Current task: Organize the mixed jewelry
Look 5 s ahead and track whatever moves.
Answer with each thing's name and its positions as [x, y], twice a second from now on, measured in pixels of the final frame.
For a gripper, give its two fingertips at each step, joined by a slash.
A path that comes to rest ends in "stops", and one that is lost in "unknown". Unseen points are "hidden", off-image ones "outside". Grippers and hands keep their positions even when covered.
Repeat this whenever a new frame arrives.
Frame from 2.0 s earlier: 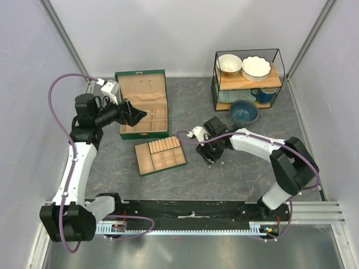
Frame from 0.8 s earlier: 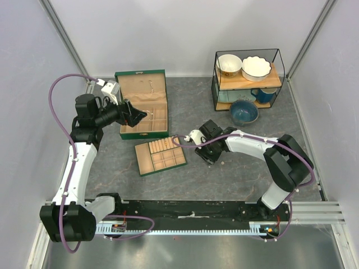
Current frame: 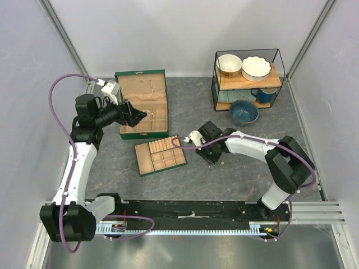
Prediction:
robot's left gripper: [133, 108]/[146, 113] [133, 108]/[146, 113] [134, 108]/[146, 114] [133, 108]/[146, 114] [133, 108]/[146, 114] [133, 108]/[146, 114] [133, 108]/[146, 114] [134, 109]/[146, 114] [131, 108]/[144, 113] [118, 104]/[131, 105] [117, 104]/[131, 105]
robot's right gripper: [208, 163]/[209, 161] [204, 159]/[205, 157] [202, 161]/[205, 156] [203, 165]/[206, 158] [203, 165]/[206, 160] [203, 166]/[205, 162] [203, 165]/[204, 163] [194, 157]/[194, 156] [169, 153]/[170, 152] [162, 159]/[163, 158] [162, 161]/[163, 159]

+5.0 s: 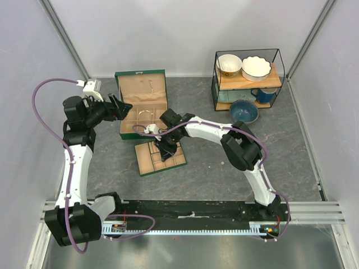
robot's right gripper: [162, 161]/[163, 159] [163, 160]/[163, 158] [163, 155]/[163, 153] [164, 154]/[164, 152] [166, 157]/[167, 153] [166, 157]/[167, 153] [165, 151]/[166, 146] [196, 157]/[198, 151] [222, 162]/[225, 155] [222, 163]/[225, 156] [221, 164]/[223, 158]

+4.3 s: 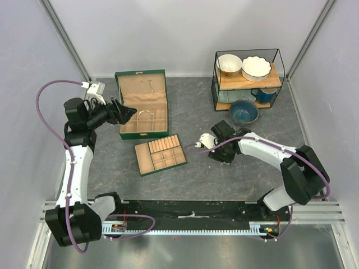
robot's right gripper: [224, 164]/[226, 156] [221, 164]/[223, 158] [221, 163]/[222, 161] [221, 162]/[221, 161] [210, 152]/[210, 151] [177, 150]/[177, 148] [177, 153]/[177, 149] [197, 148]/[198, 143] [199, 149]/[200, 144] [199, 150]/[200, 145] [200, 152]/[201, 148]

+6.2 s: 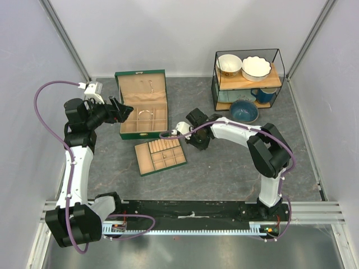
robot's left gripper: [118, 106]/[132, 107] [115, 106]/[129, 106] [108, 107]/[123, 105] stops
robot's right gripper: [200, 149]/[200, 149] [184, 147]/[185, 146] [170, 155]/[170, 155] [167, 160]/[167, 160] [166, 163]/[166, 162] [167, 165]/[167, 163] [168, 165]/[168, 162] [168, 157]/[169, 152] [181, 142]/[184, 138] [180, 150]/[184, 146] [180, 152]/[183, 149]

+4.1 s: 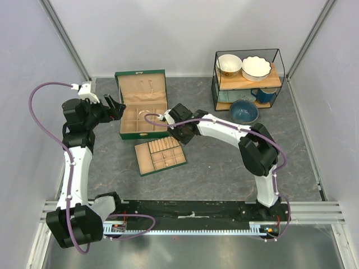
tan compartment tray: [160, 156] [160, 156] [157, 148] [153, 141] [150, 132] [151, 115] [151, 115] [155, 117] [160, 117] [163, 114] [165, 116]
small gold earring: [164, 155] [164, 155] [161, 148] [158, 141] [156, 132] [156, 116] [158, 117] [161, 119] [167, 119] [170, 116] [172, 118]
small gold earring: [167, 164] [167, 164] [166, 156] [165, 148] [164, 139] [163, 124] [163, 124] hidden hidden [175, 124] hidden
robot's left gripper: [109, 107]/[124, 105] [109, 106]/[124, 105] [109, 107]/[124, 105] [109, 107]/[124, 105] [108, 107]/[123, 105] [108, 107]/[123, 105] [113, 114]/[125, 110] [107, 101]/[119, 97] [114, 107]/[124, 105] [122, 117]/[125, 116] [129, 117]/[129, 117]
robot's right gripper: [181, 145]/[184, 140] [181, 151]/[184, 147] [180, 151]/[182, 150] [182, 150]/[182, 150] [171, 124]/[171, 124] [173, 110]/[173, 110] [174, 111]/[174, 111] [177, 116]/[177, 116] [183, 111]/[183, 111] [186, 111]/[186, 111] [188, 114]/[188, 114]

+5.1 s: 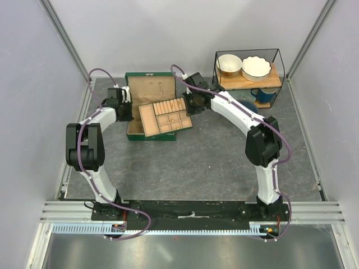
green jewelry box: [151, 106] [158, 113] stops
tan compartment tray: [165, 117] [169, 115] [169, 116] [166, 121] [162, 125] [161, 125] stops
small gold earring: [172, 119] [176, 118] [174, 119] [171, 124] [168, 128] [167, 129] [166, 128] [166, 128] [166, 131] stops
robot's left gripper: [132, 118]/[132, 118] [138, 125]/[138, 125] [134, 119]/[145, 118] [126, 118]/[137, 116] [128, 122]/[136, 120] [136, 126]/[144, 125] [136, 126]/[142, 125] [137, 128]/[140, 127] stops
robot's right gripper: [188, 114]/[188, 114] [192, 113]/[192, 113] [191, 116]/[191, 116] [188, 122]/[188, 122] [185, 126]/[185, 126] [183, 125]/[183, 125] [183, 125]/[183, 125] [183, 123]/[183, 123] [180, 124]/[184, 124] [179, 119]/[184, 119] [179, 118]/[184, 118]

